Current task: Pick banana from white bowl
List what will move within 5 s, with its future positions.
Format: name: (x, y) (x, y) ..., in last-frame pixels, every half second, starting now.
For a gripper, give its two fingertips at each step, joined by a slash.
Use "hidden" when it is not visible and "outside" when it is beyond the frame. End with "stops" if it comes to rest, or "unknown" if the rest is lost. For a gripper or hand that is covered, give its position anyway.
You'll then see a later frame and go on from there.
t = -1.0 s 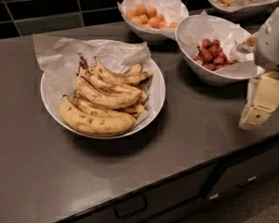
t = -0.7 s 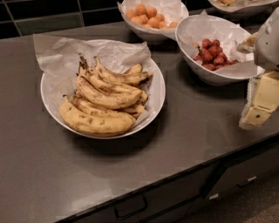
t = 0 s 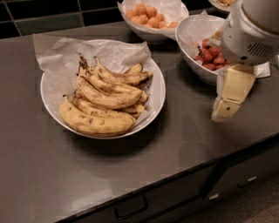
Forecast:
robot gripper: (217, 119)/(208, 43) (183, 118)/(172, 45) (167, 118)/(155, 48) (151, 115)/(136, 57) (132, 107)/(122, 73) (124, 112)/(113, 81) (129, 113)/(119, 86) (129, 114)/(120, 88) (130, 115)/(121, 89) (128, 115)/(119, 89) (127, 116)/(118, 90)

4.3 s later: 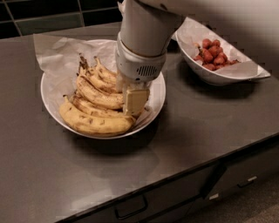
spotted yellow banana: (106, 95) (106, 95) (106, 95) (105, 95) (105, 95) (105, 94) (105, 94) (104, 93) (98, 88) (92, 84) (90, 83)
robot gripper: (129, 115)/(120, 89) (127, 116)/(118, 90) (126, 117)/(117, 90) (125, 118)/(116, 90) (126, 118)/(116, 89) (123, 112)/(117, 91) (123, 110)/(117, 91) (121, 107)/(116, 90) (113, 102)/(108, 85) (106, 98)/(101, 82) (105, 97)/(100, 81)

